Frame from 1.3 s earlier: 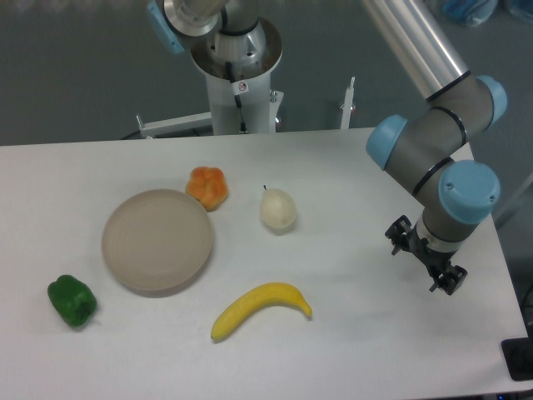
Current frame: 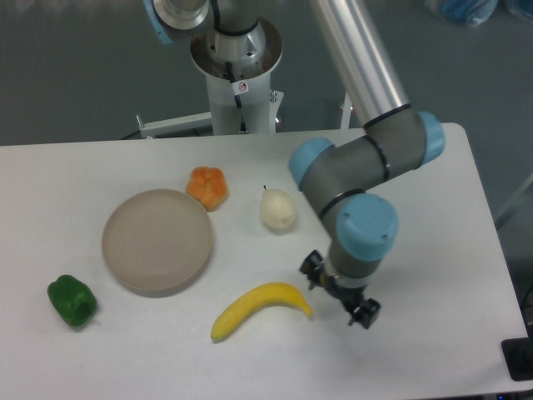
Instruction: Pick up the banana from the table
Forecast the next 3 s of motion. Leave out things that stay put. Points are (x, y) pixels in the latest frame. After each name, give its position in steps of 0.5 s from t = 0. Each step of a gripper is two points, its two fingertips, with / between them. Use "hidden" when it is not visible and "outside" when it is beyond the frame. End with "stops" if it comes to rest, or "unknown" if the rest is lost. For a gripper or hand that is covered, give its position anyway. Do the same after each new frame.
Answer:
yellow banana: (259, 306) (259, 306) (259, 306) (264, 306) (269, 307) (336, 282) (373, 268)
gripper: (351, 320)/(314, 288) (293, 307)/(260, 276) (274, 317)/(243, 285) (270, 311)/(244, 285) (262, 305)/(258, 302) (330, 282)/(326, 280) (383, 261)/(381, 259)

